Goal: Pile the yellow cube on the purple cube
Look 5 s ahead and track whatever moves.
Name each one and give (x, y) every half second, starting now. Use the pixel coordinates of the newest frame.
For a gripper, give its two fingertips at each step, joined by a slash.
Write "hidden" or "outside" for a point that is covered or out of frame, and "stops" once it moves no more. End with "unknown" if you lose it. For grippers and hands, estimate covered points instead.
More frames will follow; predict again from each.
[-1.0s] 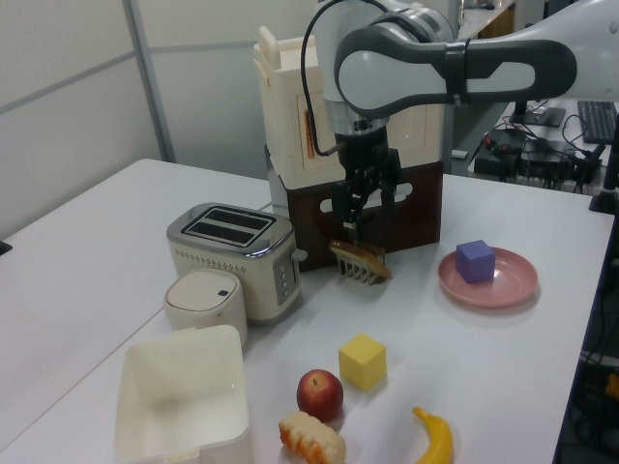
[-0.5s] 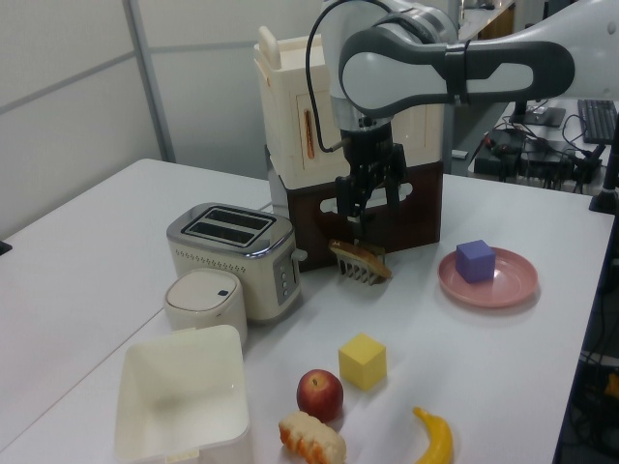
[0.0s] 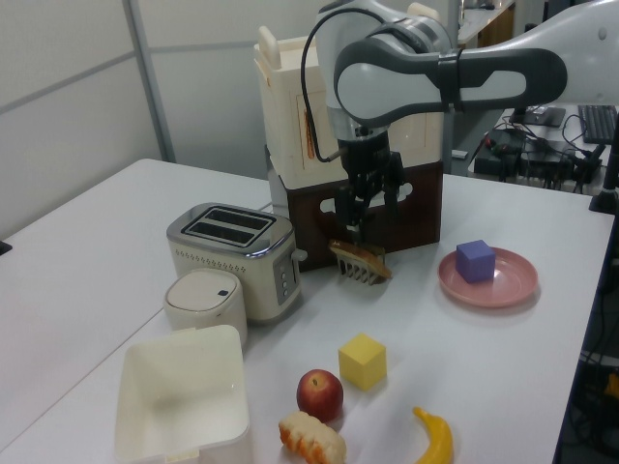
yellow cube: (363, 362) (363, 362) (363, 362) (362, 361) (362, 358) (365, 344) (368, 316) (417, 229) (465, 207) (474, 215) (477, 227)
gripper: (392, 215)/(361, 241) (394, 246)/(364, 272) (377, 300)/(344, 327) (379, 341)/(349, 372) (383, 342)/(354, 374) (389, 344)/(367, 372) (386, 324)/(370, 343) (437, 232)/(421, 247) (483, 212)/(467, 225) (491, 224)/(476, 237) (496, 230)/(481, 244)

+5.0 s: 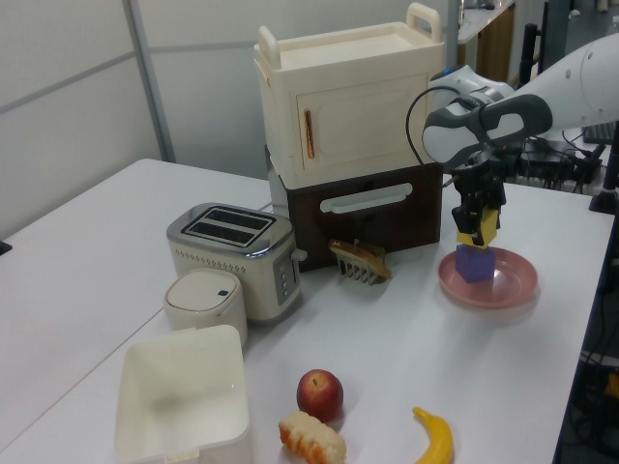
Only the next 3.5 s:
gripper: (496, 230)/(481, 244) (500, 225)/(477, 247) (489, 200)/(465, 222) (414, 194)/(388, 216) (397, 205)/(366, 227) stops

